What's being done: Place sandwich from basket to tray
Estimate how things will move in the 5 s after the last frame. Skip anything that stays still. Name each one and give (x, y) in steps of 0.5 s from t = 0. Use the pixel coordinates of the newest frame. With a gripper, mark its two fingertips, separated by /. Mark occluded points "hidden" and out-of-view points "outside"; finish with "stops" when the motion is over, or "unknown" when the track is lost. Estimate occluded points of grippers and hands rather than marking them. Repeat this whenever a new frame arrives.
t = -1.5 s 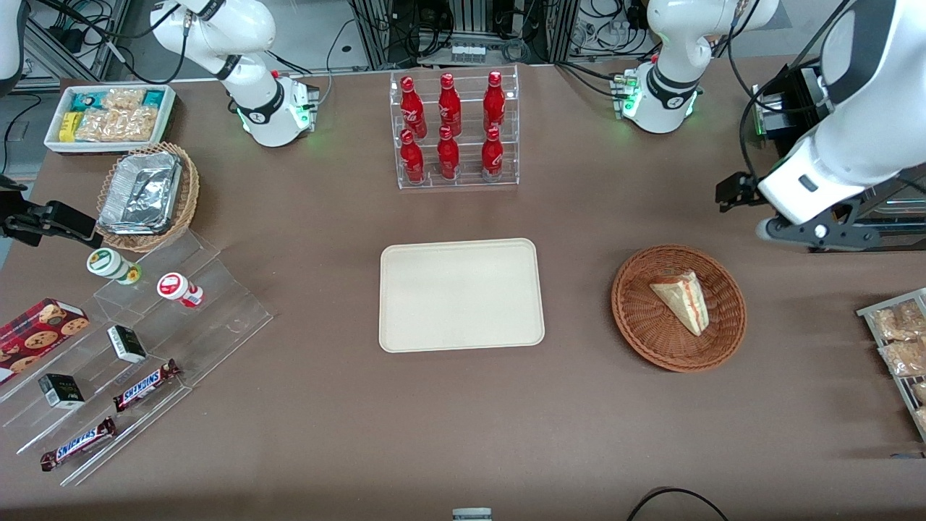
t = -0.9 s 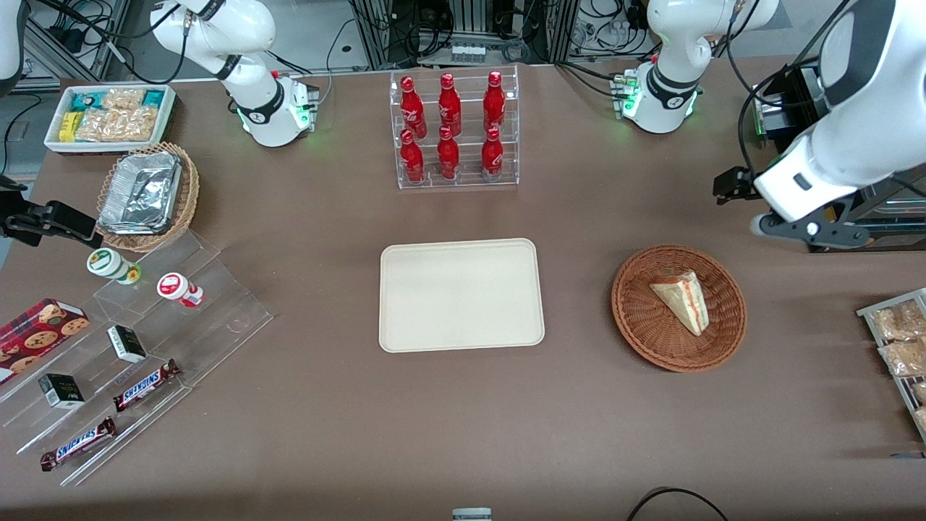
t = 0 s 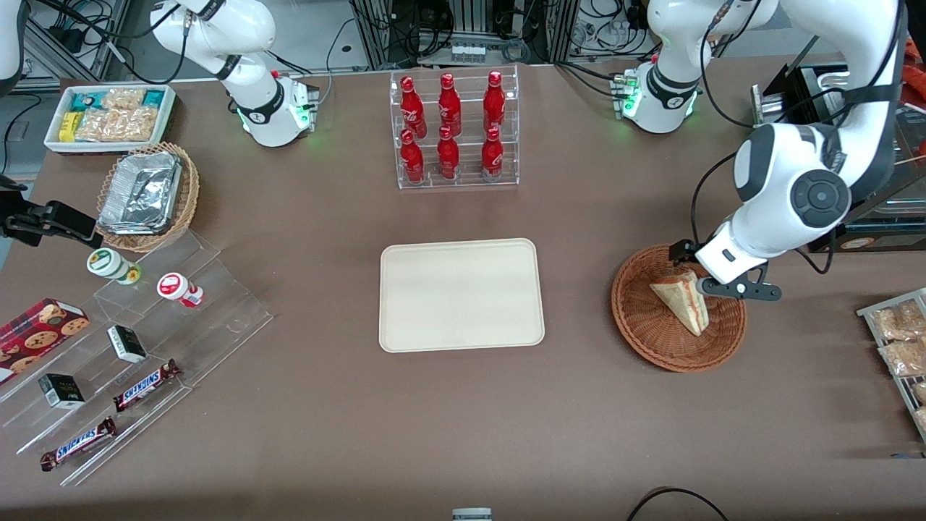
triangular sandwich: (683, 300) (683, 300) (683, 300) (683, 300) (683, 300) (632, 301) (567, 302) (515, 302) (481, 300) (462, 300) (462, 300)
gripper: (677, 262)/(722, 267) (682, 291)/(719, 276) (683, 293)/(710, 269) (671, 300)/(697, 276) (676, 294)/(685, 286) (666, 287)/(671, 283) (580, 281)/(587, 278) (496, 279)/(502, 278) (460, 281)/(466, 279) (457, 284)/(464, 282) (439, 287)/(473, 278)

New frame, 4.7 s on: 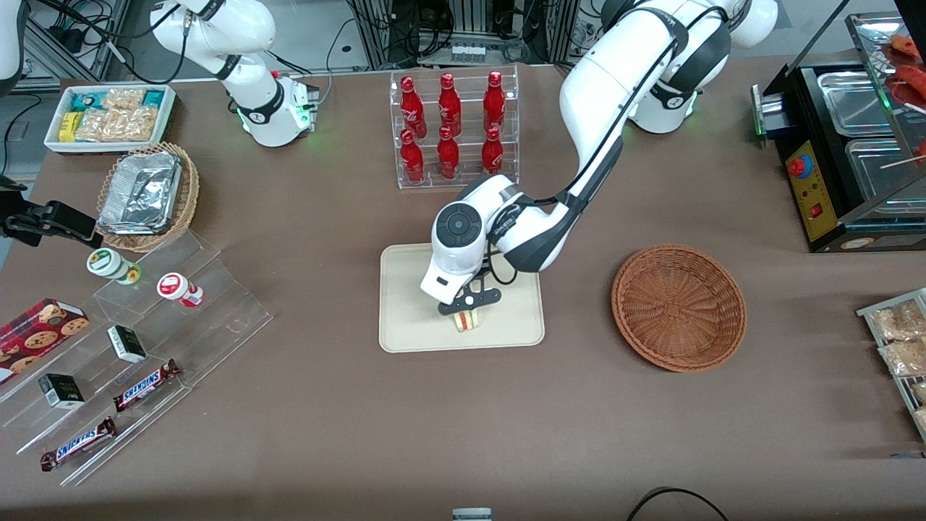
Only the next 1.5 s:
gripper: (451, 286)/(467, 282) (441, 283)/(481, 273) (493, 287)/(537, 279) (595, 284)/(643, 284)

